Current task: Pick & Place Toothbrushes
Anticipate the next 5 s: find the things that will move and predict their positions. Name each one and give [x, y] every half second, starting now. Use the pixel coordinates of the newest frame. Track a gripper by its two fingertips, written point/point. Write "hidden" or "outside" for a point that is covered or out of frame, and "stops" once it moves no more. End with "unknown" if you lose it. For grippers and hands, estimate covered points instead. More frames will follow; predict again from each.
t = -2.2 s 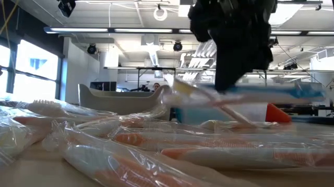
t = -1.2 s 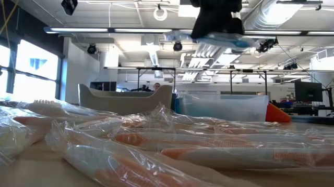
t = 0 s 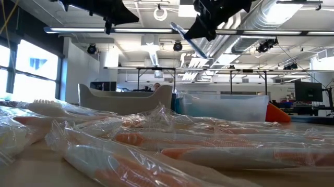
wrapped blue toothbrush: [189, 41] [181, 39] [177, 34] [175, 29] [173, 26] [171, 22] [171, 20] [170, 20] [166, 21] [163, 22] [163, 22]
robot's left gripper: [139, 20]/[139, 20] [141, 23]/[141, 23] [143, 22]/[143, 21] [148, 24]/[149, 20] [156, 14]/[157, 9] [161, 11]/[160, 6] [163, 5]/outside [163, 5]/outside [163, 4]/[163, 2] [163, 5]/[163, 4] [163, 5]/[163, 4]
robot's right gripper: [186, 37]/[186, 37] [179, 35]/[179, 35] [175, 28]/[175, 29] [173, 23]/[173, 24] [171, 19]/[171, 20] [169, 16]/[169, 16] [167, 12]/[167, 13] [166, 11]/[166, 12] [162, 13]/[162, 14] [161, 15]/[161, 15] [161, 12]/[163, 19]

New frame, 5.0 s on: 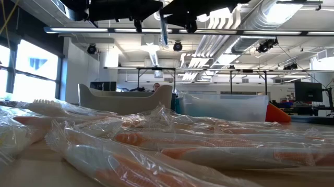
wrapped blue toothbrush: [163, 22] [162, 22] [144, 45] [138, 61] [145, 82] [147, 90] hidden hidden hidden hidden hidden
robot's left gripper: [163, 5]/[163, 4] [162, 9]/[162, 8] [152, 36]/[152, 36] [148, 53]/[148, 53] [152, 77]/[152, 77] [152, 87]/[152, 87] [152, 92]/[153, 91] [162, 76]/[164, 73] [166, 62]/[166, 62] [167, 61]/[167, 61] [155, 49]/[155, 49]
robot's right gripper: [161, 12]/[163, 19] [186, 7]/[188, 17] [193, 16]/[197, 23] [194, 18]/[198, 25] [195, 21]/[200, 28] [196, 22]/[200, 29] [196, 23]/[201, 29] [196, 23]/[201, 29] [200, 29]/[205, 35] stops

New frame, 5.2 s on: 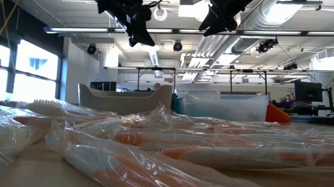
robot's left gripper: [154, 44]/[154, 44] [145, 28]/[145, 28] [145, 27]/[145, 27] [145, 28]/[145, 28] [134, 25]/[134, 25] [108, 8]/[108, 8] [105, 3]/[105, 3] [101, 25]/[101, 24] [94, 37]/[94, 37] [82, 37]/[82, 37] [44, 41]/[44, 41]
robot's right gripper: [200, 29]/[205, 34] [199, 28]/[204, 33] [199, 27]/[204, 33] [199, 27]/[204, 33] [198, 27]/[203, 32] [196, 23]/[201, 29] [196, 24]/[201, 29] [197, 24]/[201, 28] stops

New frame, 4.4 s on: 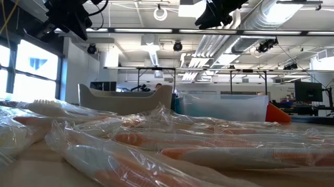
wrapped white toothbrush: hidden hidden hidden hidden hidden hidden hidden hidden [24, 43] [51, 20] [78, 10]
robot's left gripper: [85, 39]/[85, 39] [49, 38]/[49, 38] [15, 62]/[15, 62] outside outside outside outside outside outside [60, 21]/[61, 21] [85, 15]/[85, 15]
robot's right gripper: [197, 24]/[200, 28] [196, 23]/[200, 27] [195, 25]/[199, 29] [191, 36]/[196, 39] [192, 34]/[196, 37] [191, 34]/[195, 37] [191, 34]/[195, 37] [191, 34]/[195, 37] [191, 33]/[195, 36] [191, 32]/[195, 36] [187, 26]/[191, 31]

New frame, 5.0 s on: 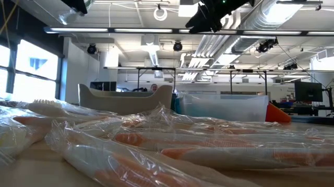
wrapped white toothbrush: [78, 10] [101, 14] [136, 17] [161, 25] [179, 24] [180, 22] [184, 16] [184, 15] [185, 16] [185, 16] [188, 21]
robot's left gripper: [85, 15]/[85, 15] [106, 22]/[107, 22] [139, 25]/[140, 24] [168, 30]/[168, 29] [183, 32]/[183, 31] [184, 27]/[184, 27] [188, 21]/[188, 21] [188, 22]/[188, 21] [186, 25]/[187, 22] [183, 32]/[187, 24] [183, 32]/[187, 24]
robot's right gripper: [187, 26]/[191, 31] [184, 17]/[186, 24] [184, 16]/[186, 24] outside/[182, 10] [182, 3]/[182, 13] [185, 13]/[185, 22] [182, 1]/[182, 10] [179, 3]/[179, 5] [179, 3]/[179, 4] [179, 4]/[179, 5] [183, 12]/[183, 13]

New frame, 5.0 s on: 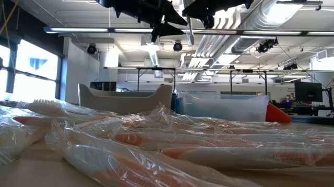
wrapped white toothbrush: [188, 21] [199, 40] [198, 64] [194, 83] hidden hidden hidden hidden hidden hidden hidden
robot's left gripper: [183, 32]/[187, 24] [183, 33]/[187, 25] [173, 20]/[177, 11] [166, 12]/[169, 4] [166, 13]/[169, 5] [166, 14]/[169, 5] [166, 13]/[169, 5] [166, 13]/[169, 4] outside [134, 3]/outside [126, 3]/outside
robot's right gripper: [183, 12]/[183, 13] [193, 36]/[193, 37] [190, 62]/[191, 62] [194, 89]/[194, 90] [197, 94]/[198, 95] [193, 68]/[195, 72] [196, 16]/[197, 20] [199, 9]/[199, 9] stops

